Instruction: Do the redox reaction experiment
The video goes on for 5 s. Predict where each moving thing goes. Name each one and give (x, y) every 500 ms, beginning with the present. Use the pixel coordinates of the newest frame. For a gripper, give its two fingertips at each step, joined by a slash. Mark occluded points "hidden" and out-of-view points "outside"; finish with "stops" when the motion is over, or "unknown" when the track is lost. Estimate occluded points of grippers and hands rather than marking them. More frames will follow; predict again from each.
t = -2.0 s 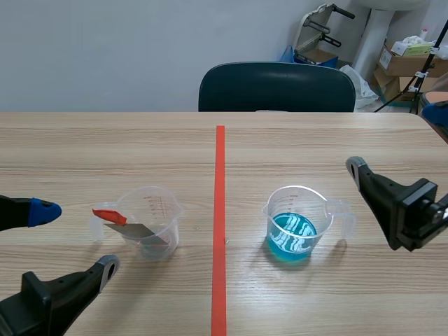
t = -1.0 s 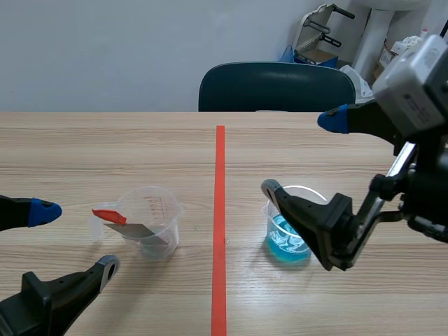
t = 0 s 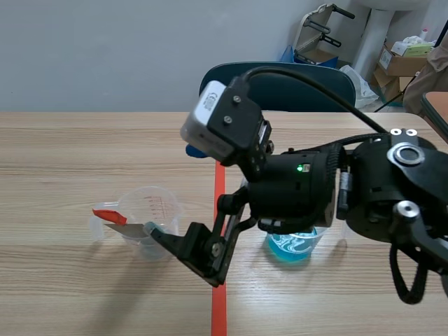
metal plate with red tab: (132, 230) (132, 230) (132, 225) (121, 198) (106, 166) (98, 138) (99, 117) (99, 108) stops
robot's right gripper: (152, 223)/(191, 153) (104, 235)/(140, 160) (108, 210)/(126, 171) (117, 191)/(117, 189) (94, 145)/(95, 144) (66, 42)/(67, 41) (72, 41)/(74, 40) stops

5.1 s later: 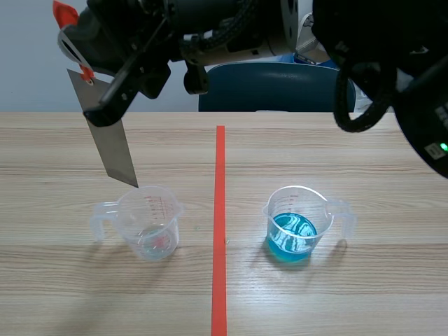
metal plate with red tab: (99, 108) (99, 108) (99, 108) (99, 108) (99, 108) (124, 109) (185, 112) (253, 115) (307, 125) (323, 137) (323, 135)
robot's right gripper: (72, 41)/(74, 40) (72, 41)/(74, 40) (72, 41)/(74, 40) (72, 41)/(74, 40) (72, 41)/(74, 40) (83, 47)/(84, 46) (158, 52)/(159, 51) (262, 51)/(263, 50) (320, 67)/(320, 66) (329, 79)/(330, 77) (329, 79)/(330, 77)

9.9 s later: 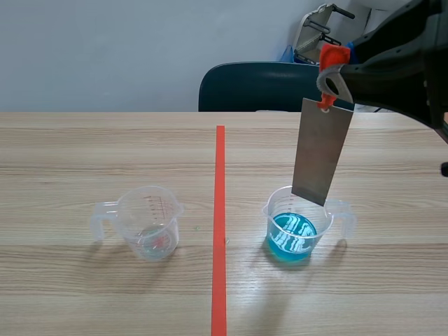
robot's left gripper: outside outside (56, 164)/(56, 164) (175, 183)/(175, 183) (230, 174)/(230, 174) (259, 169)/(259, 169) (267, 175)/(267, 175) (275, 180)/(275, 180) (248, 186)/(248, 186) (207, 193)/(241, 221) (169, 202)/(231, 266)

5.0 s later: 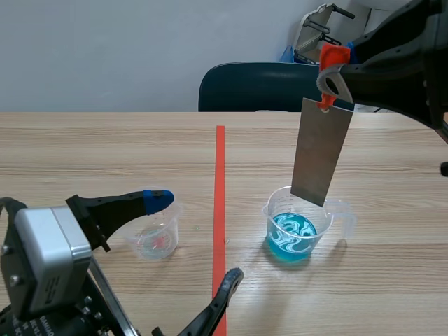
robot's left gripper: (169, 202)/(231, 266) (165, 203)/(227, 265) (161, 200)/(223, 260) stops
robot's right gripper: (329, 77)/(329, 76) (329, 77)/(329, 76) (329, 77)/(329, 76) (329, 77)/(329, 76) (329, 77)/(329, 76) (329, 77)/(329, 76) (329, 77)/(329, 76) (330, 79)/(331, 77) (330, 79)/(331, 77) (330, 78)/(331, 76) (330, 87)/(330, 86)

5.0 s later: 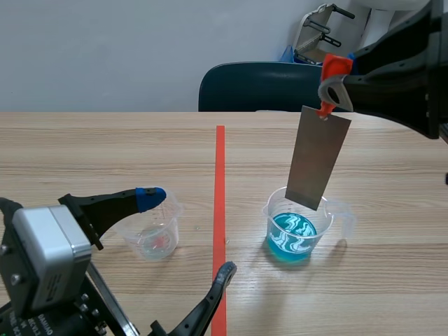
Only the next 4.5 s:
metal plate with red tab: (319, 141) (308, 166) (301, 187) (300, 196) stops
robot's right gripper: (330, 87)/(330, 86) (324, 117)/(324, 116) (300, 152)/(300, 151) (305, 159)/(305, 158) stops

